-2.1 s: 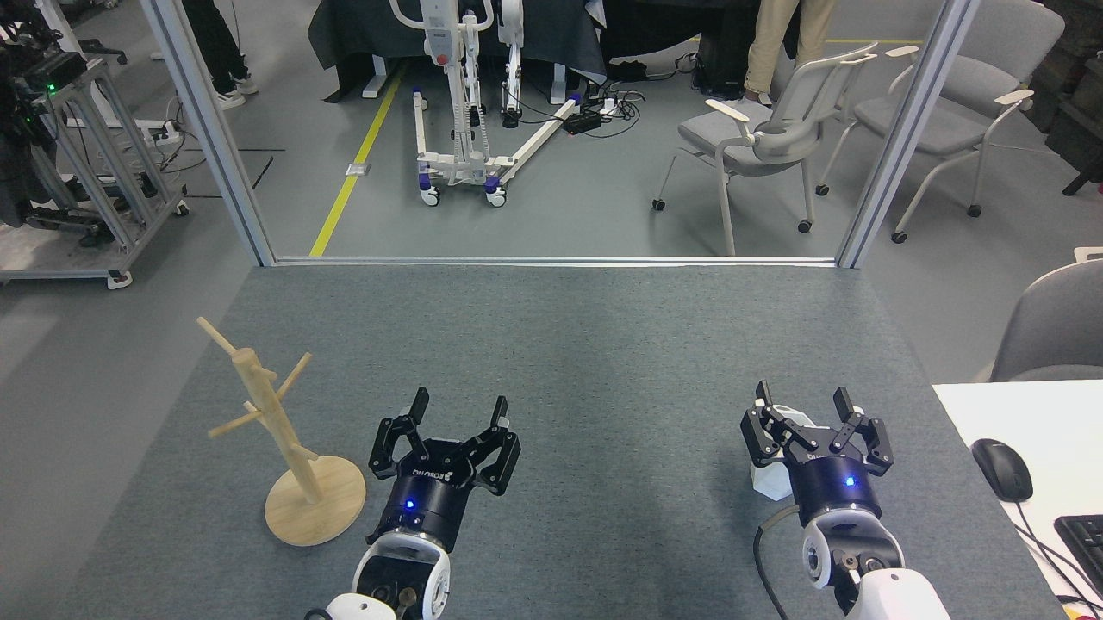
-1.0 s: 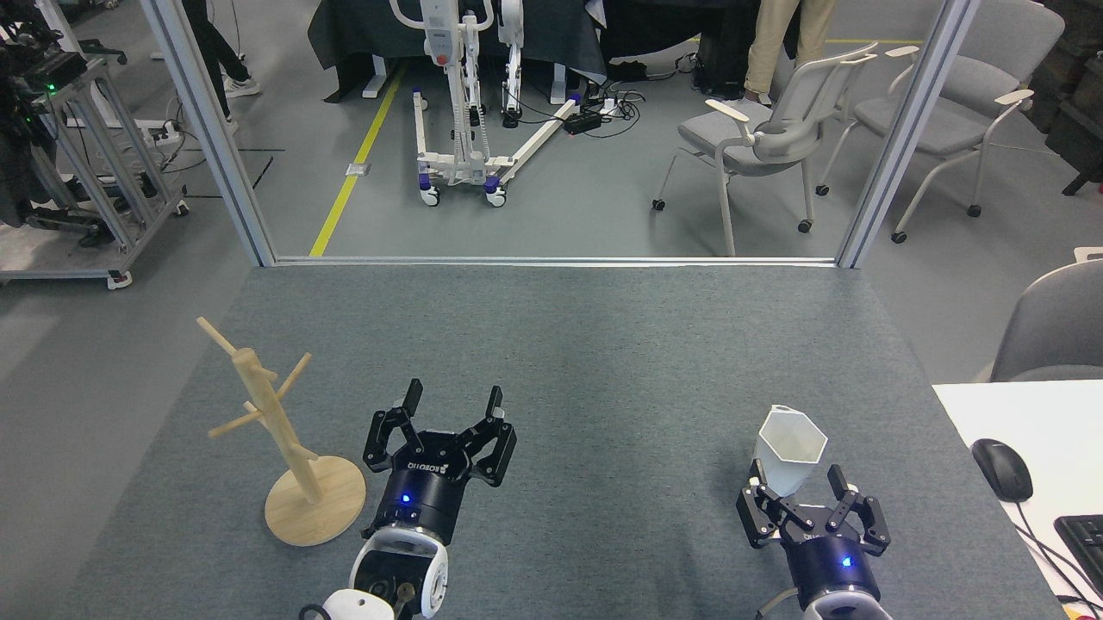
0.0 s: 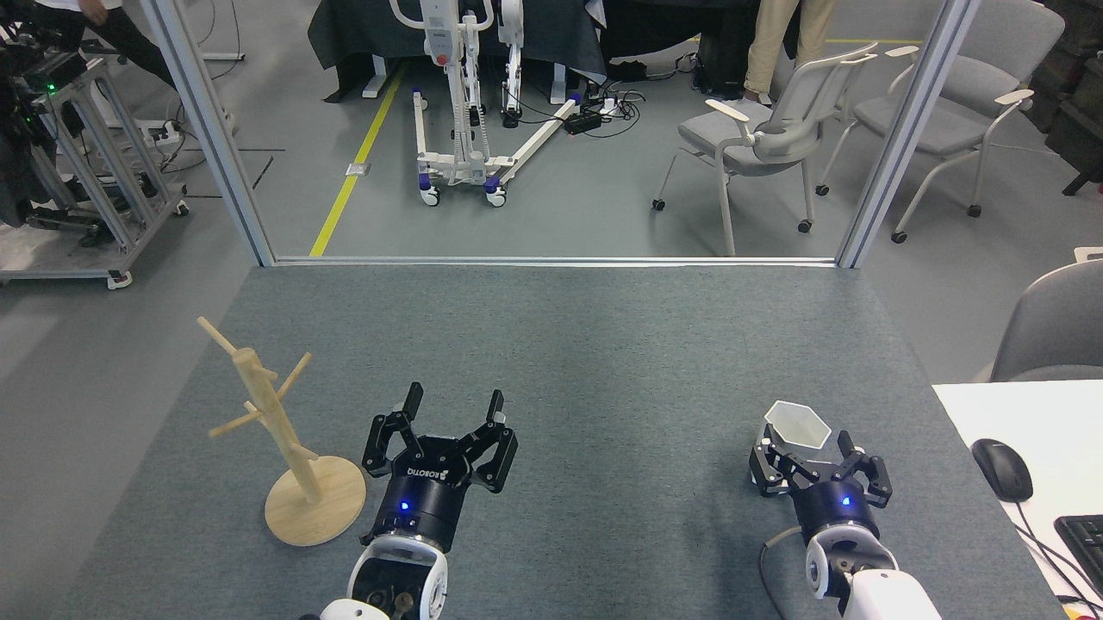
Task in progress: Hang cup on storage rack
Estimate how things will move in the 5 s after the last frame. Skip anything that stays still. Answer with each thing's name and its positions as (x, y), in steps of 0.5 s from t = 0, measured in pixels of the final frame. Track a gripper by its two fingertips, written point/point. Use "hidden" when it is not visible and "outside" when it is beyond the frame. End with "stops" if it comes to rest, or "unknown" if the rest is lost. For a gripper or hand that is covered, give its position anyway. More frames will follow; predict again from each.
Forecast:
white hexagonal cup: (789, 448) (788, 448) (779, 449) (772, 437) (750, 378) (662, 284) (612, 253) (601, 247) (596, 255) (578, 284) (574, 301)
robot's left gripper: (410, 380)/(484, 384) (410, 381)/(485, 385) (416, 379)/(491, 385) (417, 382)/(491, 388) (416, 386)/(490, 392) (446, 380)/(519, 397) (504, 428)/(573, 455) (519, 397)/(596, 410) (536, 337)/(611, 349) (538, 307)/(609, 320) (557, 288)/(589, 294)
robot's right gripper: (838, 436)/(770, 432) (832, 431)/(765, 428) (815, 428)/(749, 427) (779, 414)/(767, 414) (757, 338)/(751, 338) (662, 239)/(657, 240) (607, 214)/(604, 214) (606, 210)/(602, 210) (600, 215)/(596, 215) (578, 248)/(573, 248) (576, 270)/(562, 271)

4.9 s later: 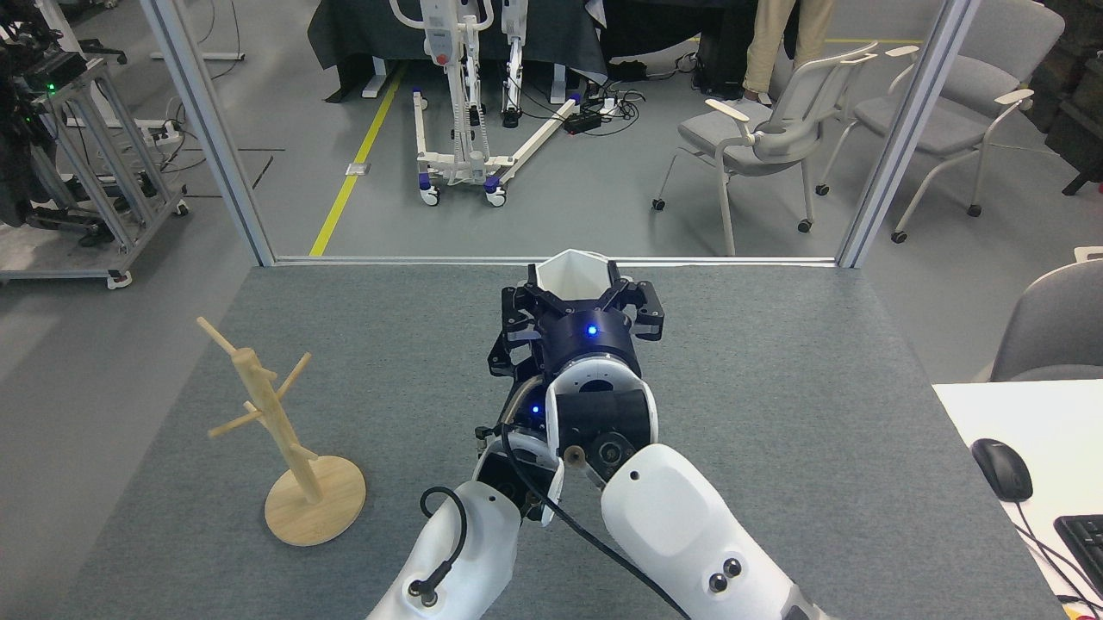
white hexagonal cup: (574, 301) (573, 300) (574, 301) (576, 300) (562, 317) (471, 399) (330, 471) (241, 497) (208, 490) (189, 484) (186, 482)
robot's left gripper: (550, 288)/(596, 297) (564, 288)/(579, 290) (567, 287)/(580, 289) (568, 286)/(579, 288) (573, 286)/(585, 289) (414, 375)/(434, 374) (283, 472)/(305, 465) (187, 496)/(204, 490) (173, 481)/(189, 476) (146, 481)/(162, 475) (147, 477)/(163, 471)
robot's right gripper: (574, 270)/(565, 271) (615, 278)/(531, 285) (606, 263)/(520, 270) (699, 157)/(600, 162) (859, 389)/(783, 387) (856, 430)/(782, 427) (847, 435)/(772, 434) stops

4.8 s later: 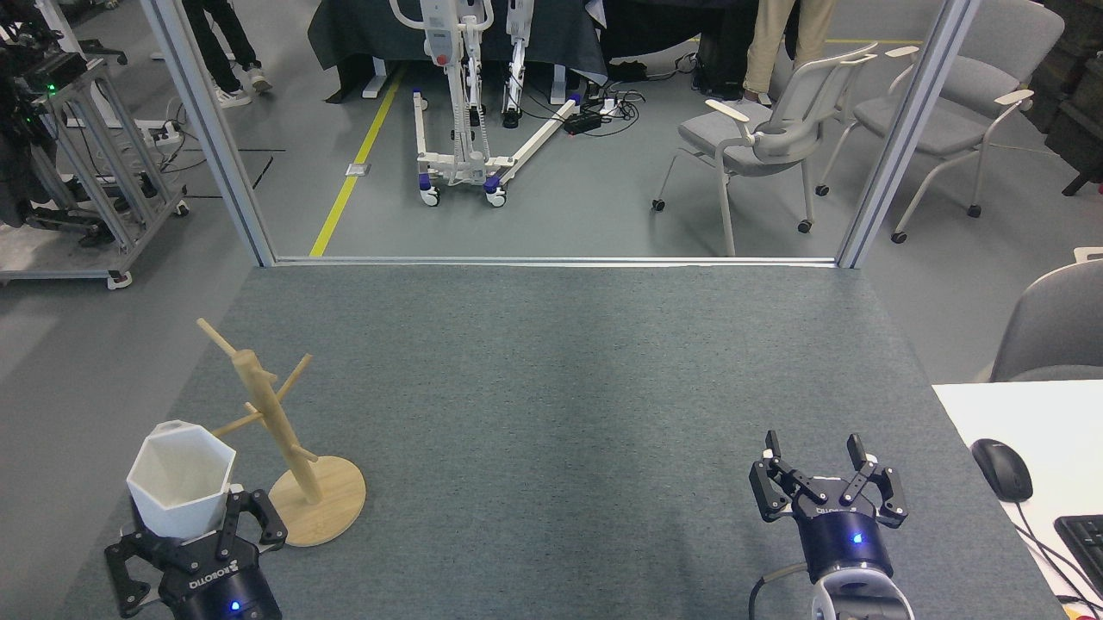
white hexagonal cup: (181, 482) (193, 482) (212, 477) (234, 472) (216, 472) (196, 482) (198, 472) (206, 474) (214, 479) (215, 477) (233, 473)
robot's left gripper: (145, 479)/(160, 473) (156, 478)/(172, 472) (175, 472)/(190, 467) (199, 467)/(213, 463) (182, 465)/(197, 460) (160, 478)/(176, 472) (161, 468)/(176, 462) (169, 472)/(186, 466) (151, 492)/(221, 468) (145, 502)/(236, 471) (160, 509)/(249, 480)
robot's right gripper: (847, 439)/(772, 438) (848, 439)/(773, 439) (849, 439)/(774, 438) (849, 440)/(773, 439) (847, 441)/(772, 441) (847, 441)/(772, 441) (846, 442)/(771, 443) (845, 440)/(770, 440) (809, 430)/(737, 432) (805, 429)/(733, 431) (817, 435)/(745, 434)

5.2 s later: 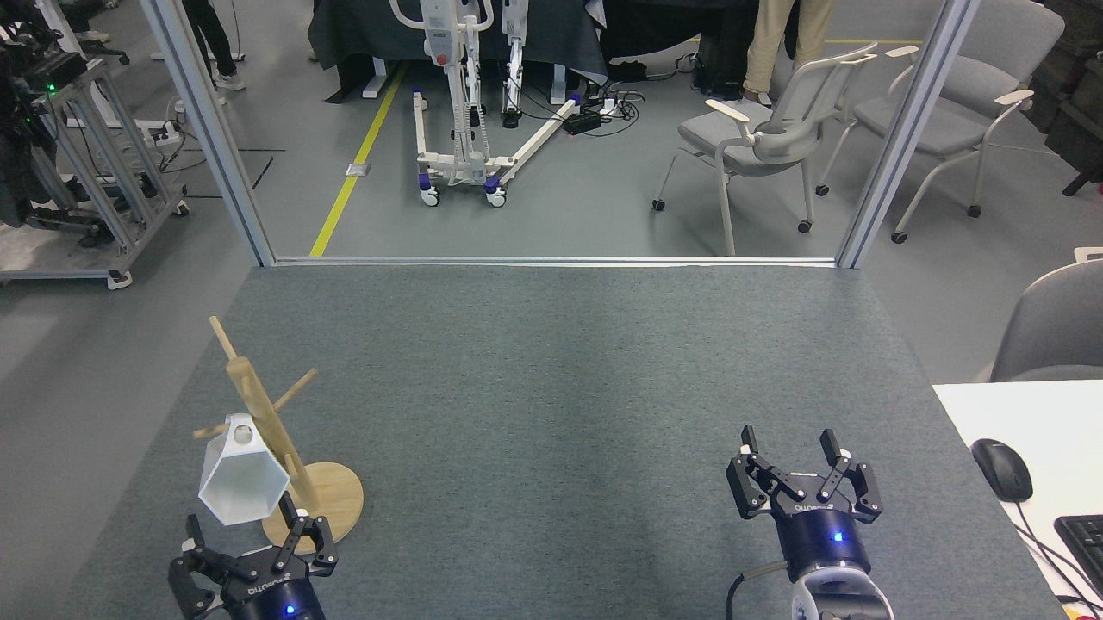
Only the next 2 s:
robot's left gripper: (180, 519)/(266, 492) (278, 523)/(359, 511) (463, 417)/(537, 441) (435, 374)/(510, 390) (426, 386)/(500, 398)

